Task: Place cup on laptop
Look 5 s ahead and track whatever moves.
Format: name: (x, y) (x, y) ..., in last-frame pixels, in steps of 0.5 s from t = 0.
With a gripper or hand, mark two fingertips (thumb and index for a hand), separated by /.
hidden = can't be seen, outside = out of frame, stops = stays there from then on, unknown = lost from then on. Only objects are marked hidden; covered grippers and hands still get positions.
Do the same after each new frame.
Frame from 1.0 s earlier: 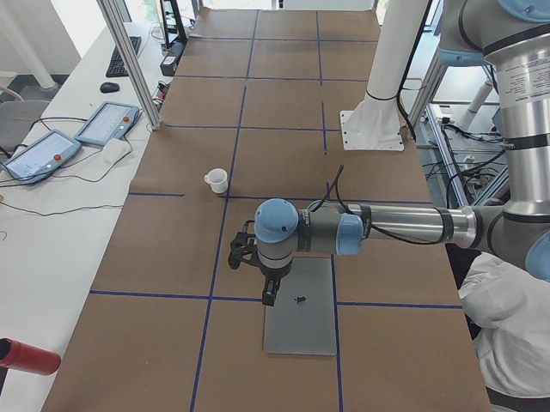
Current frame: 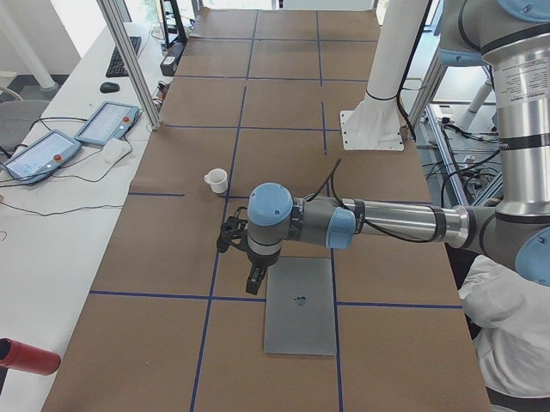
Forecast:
white cup with handle: (217, 180) (217, 180) (217, 180) (217, 180) (217, 180) (217, 180) (217, 180) (214, 179) (209, 175) (229, 205) (259, 248)
black robot gripper: (251, 294)/(253, 289) (226, 249)/(228, 245) (208, 204)/(209, 200) (195, 179)/(196, 176) (191, 182)/(192, 179) (194, 183)/(195, 180) (201, 184)/(202, 181) (202, 183)/(202, 181) (195, 180)/(195, 178) (212, 212)/(213, 210) (240, 259)/(241, 256)
human hand on the left: outside outside outside (479, 247)/(485, 232) (479, 248)/(489, 233) (482, 248)/(490, 234) (486, 247)/(489, 235) (492, 255)/(491, 246) (501, 276)/(495, 271) (504, 282)/(497, 278) (504, 282)/(497, 278)

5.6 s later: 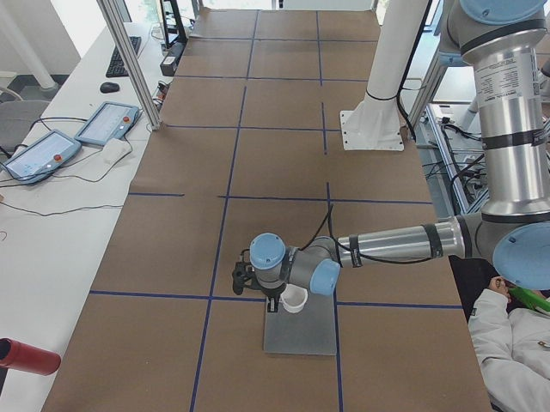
human hand on the right: outside outside outside outside outside outside outside (516, 288)/(508, 279) (526, 293)/(518, 287) (529, 293)/(521, 287) (532, 294)/(523, 288)

